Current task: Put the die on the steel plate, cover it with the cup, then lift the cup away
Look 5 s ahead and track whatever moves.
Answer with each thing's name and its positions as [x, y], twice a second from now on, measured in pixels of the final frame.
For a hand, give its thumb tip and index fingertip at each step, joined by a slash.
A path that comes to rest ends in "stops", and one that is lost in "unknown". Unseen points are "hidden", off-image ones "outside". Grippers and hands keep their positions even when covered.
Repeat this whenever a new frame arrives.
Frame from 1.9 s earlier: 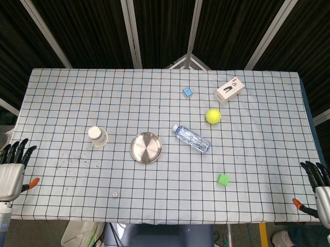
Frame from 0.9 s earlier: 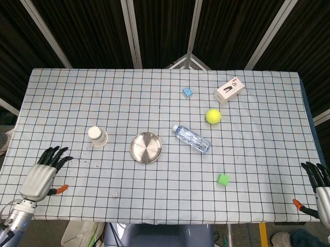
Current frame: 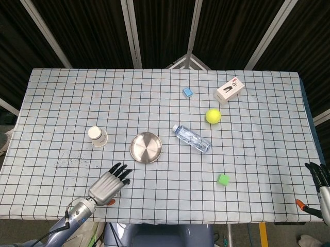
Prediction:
small white die: [115, 195] [115, 195] [115, 195] [115, 195] [115, 195] [114, 195] [114, 195] [114, 194] [119, 189] [127, 161] hidden
left robot hand: [114, 201]/[129, 183] [113, 201]/[124, 187] [113, 199]/[121, 189] [114, 198]/[120, 191] [114, 197]/[119, 191] [113, 197]/[117, 192] [112, 197]/[116, 191] [112, 196]/[116, 191] [117, 191]/[120, 187] [126, 164]/[130, 157] [138, 149]/[142, 143]

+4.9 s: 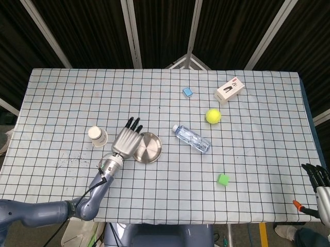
white paper cup: [98, 136] [98, 136] [98, 136] [98, 136] [98, 136] [98, 136] [98, 136] [98, 136] [100, 135] [116, 136] [134, 142]
left robot hand: [137, 149]/[141, 144] [145, 148]/[149, 143] [146, 157]/[162, 129] [110, 152]/[119, 123] [90, 148]/[95, 121] [93, 145]/[99, 124] [95, 143]/[101, 126] [95, 142]/[100, 127] [97, 139]/[102, 126] [112, 140]/[118, 126] [130, 147]/[138, 132]

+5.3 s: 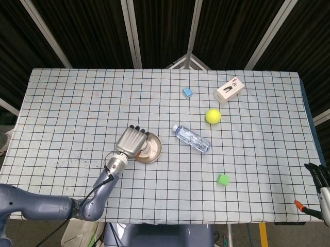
white paper cup: [143, 148] [147, 144] [150, 147] [152, 150] [152, 150] [145, 143] [147, 143] [154, 148] [155, 153] [155, 155] [151, 151]
round steel plate: [146, 148] [146, 148] [148, 150] [149, 152] [150, 152] [148, 151] [148, 151] [148, 151] [150, 155] [152, 159] [150, 157]
left robot hand: [140, 153]/[147, 137] [143, 150]/[151, 136] [148, 153]/[155, 140] [151, 156]/[158, 143] [152, 155]/[158, 143] [143, 149]/[154, 132] [144, 149]/[155, 134] [152, 153]/[159, 141] [154, 159]/[160, 146] [155, 162]/[161, 149] [151, 157]/[157, 145]

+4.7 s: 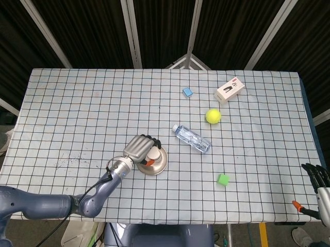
white paper cup: [154, 154] [149, 149] [146, 145] [152, 151] [154, 158] [153, 159] [150, 154] [155, 154] [142, 140] [116, 135] [99, 132]
round steel plate: [152, 159] [149, 155] [147, 152] [147, 153] [151, 159] stops
left robot hand: [154, 161]/[160, 148] [149, 155]/[156, 143] [146, 151]/[154, 139] [151, 156]/[158, 146] [153, 164]/[160, 152] [151, 164]/[158, 153] [147, 157]/[153, 146] [152, 157]/[158, 146] [138, 144]/[144, 132] [114, 139]/[119, 125] [98, 137]/[104, 120]

